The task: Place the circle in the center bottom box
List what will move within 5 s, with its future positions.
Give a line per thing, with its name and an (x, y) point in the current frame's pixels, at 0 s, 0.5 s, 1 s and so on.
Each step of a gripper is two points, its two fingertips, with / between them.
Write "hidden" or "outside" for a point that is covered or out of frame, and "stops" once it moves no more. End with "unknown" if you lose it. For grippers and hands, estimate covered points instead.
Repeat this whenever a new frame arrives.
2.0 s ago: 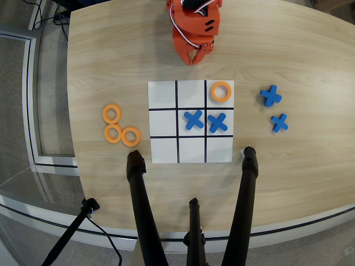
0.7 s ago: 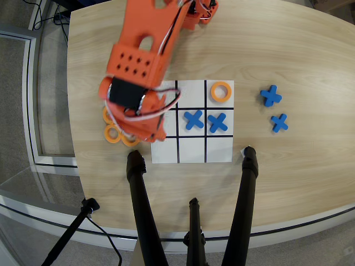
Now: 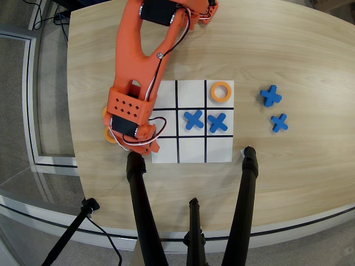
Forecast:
orange ring: hidden hidden hidden hidden hidden hidden hidden (126, 129) (126, 129) (122, 116) (116, 94)
gripper: (136, 141)/(151, 148) (132, 139)/(146, 147) (131, 136)/(145, 144) (133, 135)/(147, 142) (135, 128)/(149, 136) (138, 120)/(150, 127) (135, 114)/(142, 119) (135, 111)/(140, 115) (136, 106)/(142, 110) (135, 98)/(141, 102) (127, 81)/(133, 84)

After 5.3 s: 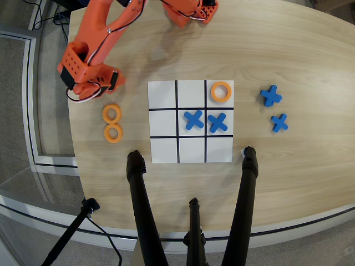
orange ring: (112, 81) (108, 78) (99, 75) (128, 79) (158, 82) (187, 86) hidden hidden hidden (190, 94) (190, 94)
gripper: (117, 73)/(123, 76) (114, 74)/(115, 74) (107, 75)/(108, 75) (158, 75)/(160, 76) (182, 77)/(183, 78) (195, 85)/(197, 86) (198, 94)/(200, 95) (196, 94)/(204, 97) (190, 101)/(199, 104) (176, 64)/(185, 65) (173, 67)/(180, 68)

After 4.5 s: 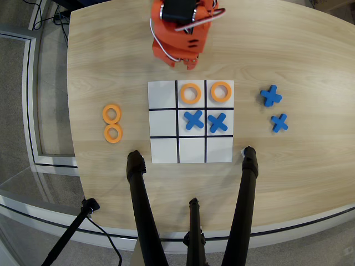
gripper: (176, 64)/(185, 65) (173, 67)/(180, 68) (167, 57)/(167, 57) (139, 27)/(139, 27) (137, 11)/(137, 11) stops

